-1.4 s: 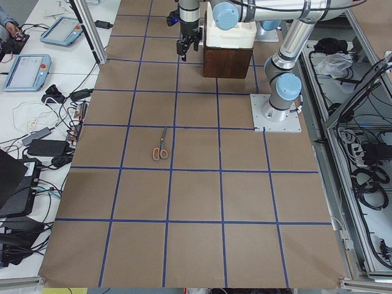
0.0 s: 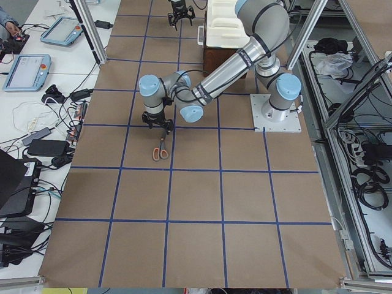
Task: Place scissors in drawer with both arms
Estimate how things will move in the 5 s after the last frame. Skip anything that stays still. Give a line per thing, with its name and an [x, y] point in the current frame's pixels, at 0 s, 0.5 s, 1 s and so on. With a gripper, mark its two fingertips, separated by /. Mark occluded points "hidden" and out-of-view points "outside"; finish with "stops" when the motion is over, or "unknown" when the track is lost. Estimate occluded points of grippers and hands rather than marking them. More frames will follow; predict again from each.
orange-handled scissors: [161, 147] [161, 147] [161, 147] [161, 147] [161, 147] [161, 147] [161, 148] [159, 144] [156, 137] [153, 130] [153, 121]
wooden drawer with white handle: [217, 39] [217, 39] [217, 39] [217, 39] [217, 39] [217, 39] [217, 39] [216, 39] [212, 39] [209, 39] [206, 39]
robot's left gripper: [152, 129]/[168, 134] [152, 138]/[168, 143] [152, 141]/[169, 144] [155, 144]/[171, 146] [156, 144]/[172, 146] [157, 144]/[170, 146] [159, 146]/[165, 147] [157, 146]/[164, 147] [153, 139]/[160, 140] [151, 129]/[157, 131] [150, 117]/[157, 119]
robot's right gripper: [178, 32]/[192, 27] [180, 37]/[194, 33] [184, 38]/[197, 34] [187, 39]/[200, 34] [188, 41]/[201, 36] [188, 43]/[201, 38] [189, 45]/[202, 40] [188, 46]/[200, 41] [184, 46]/[197, 42] [179, 45]/[192, 40] [176, 45]/[189, 40]

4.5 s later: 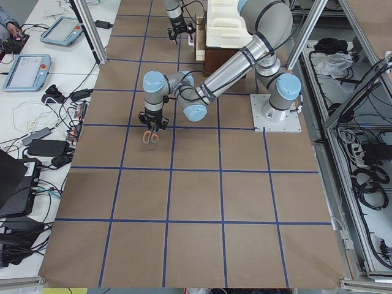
orange-handled scissors: [153, 130] [153, 121] [153, 112] [154, 103] [157, 96] [161, 89] [165, 81] [171, 72] [171, 71] [172, 69] [173, 67]
wooden drawer with white handle: [209, 39] [206, 39] [203, 39] [199, 39] [195, 39] [192, 39] [190, 39] stops
robot's left gripper: [151, 129]/[157, 131] [150, 118]/[157, 120] [150, 107]/[157, 109] [153, 104]/[160, 105] [156, 94]/[163, 95] [158, 88]/[165, 89] [163, 81]/[170, 82] [168, 72]/[175, 73] [169, 71]/[175, 71] stops
robot's right gripper: [179, 45]/[193, 41] [176, 45]/[189, 40] [173, 44]/[186, 39] [169, 44]/[183, 39] [166, 44]/[180, 40] [163, 45]/[177, 41] [161, 44]/[175, 40] [160, 43]/[174, 39] [159, 43]/[173, 40] [159, 41]/[173, 37] [159, 29]/[173, 25]

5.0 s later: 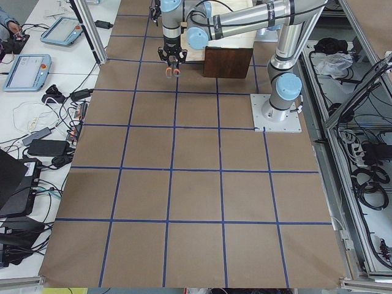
orange-handled scissors: [173, 67] [179, 51] [186, 42] [188, 36] [190, 34] [191, 37] [192, 38] [193, 40] [194, 42] stops
robot's left gripper: [170, 67]/[177, 68] [175, 52]/[182, 52] [182, 42]/[188, 42] [184, 35]/[190, 36] [186, 34]/[192, 35] [187, 37]/[193, 37] [188, 39]/[194, 39] [190, 41]/[196, 41] [190, 42]/[196, 42] stops
robot's right gripper: [159, 28]/[173, 24] [159, 8]/[169, 2] outside outside outside outside outside outside outside outside outside

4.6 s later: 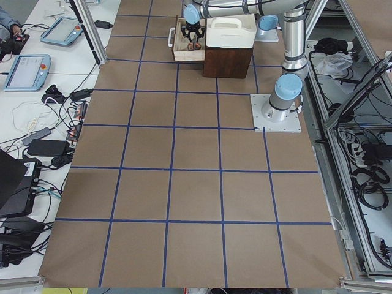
robot's left gripper: [191, 43]/[197, 43] [191, 43]/[197, 43] [191, 43]/[198, 43] [189, 39]/[198, 39] [184, 29]/[195, 30] [175, 28]/[186, 28] [170, 36]/[182, 32] [178, 37]/[187, 27] [195, 42]/[196, 29] [195, 47]/[195, 35] [190, 45]/[189, 32]

